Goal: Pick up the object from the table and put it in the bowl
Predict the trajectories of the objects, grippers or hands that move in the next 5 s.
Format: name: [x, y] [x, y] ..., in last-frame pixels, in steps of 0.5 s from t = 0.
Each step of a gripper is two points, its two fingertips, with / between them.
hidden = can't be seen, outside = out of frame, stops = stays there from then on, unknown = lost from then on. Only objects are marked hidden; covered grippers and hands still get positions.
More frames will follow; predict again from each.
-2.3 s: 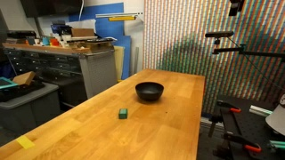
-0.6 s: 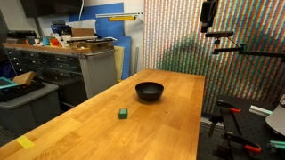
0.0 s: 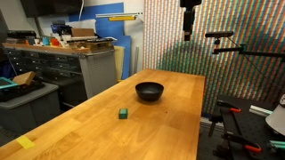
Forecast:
gripper: [189, 34]/[187, 40] [174, 40]/[173, 46] [159, 53]/[157, 60] [148, 71]/[147, 80] [139, 82]/[138, 94] [132, 92]/[131, 105] [128, 96]/[127, 109] [127, 101]/[127, 113] [125, 101]/[124, 112] [125, 105]/[124, 116] [125, 111]/[125, 119]

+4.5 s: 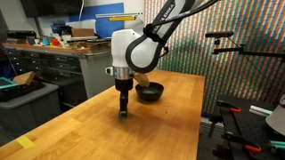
green block: [123, 114] [123, 114] [122, 114] [123, 105] [124, 96] [131, 86] [141, 80] [146, 85] [150, 90] [151, 91] [153, 92]
gripper: [125, 105]/[124, 116] [125, 111]/[125, 120] [124, 112]/[124, 118] [125, 107]/[124, 112] [126, 95]/[125, 99] [133, 85]/[131, 90] [142, 79]/[140, 83] [149, 82]/[147, 87] [152, 88]/[151, 92] [154, 88]/[152, 92] [155, 84]/[152, 91]

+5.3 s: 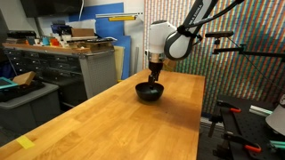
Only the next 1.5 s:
gripper: [156, 81]/[151, 89] [157, 76]/[151, 83] [161, 74]/[154, 80] [161, 73]/[153, 78]

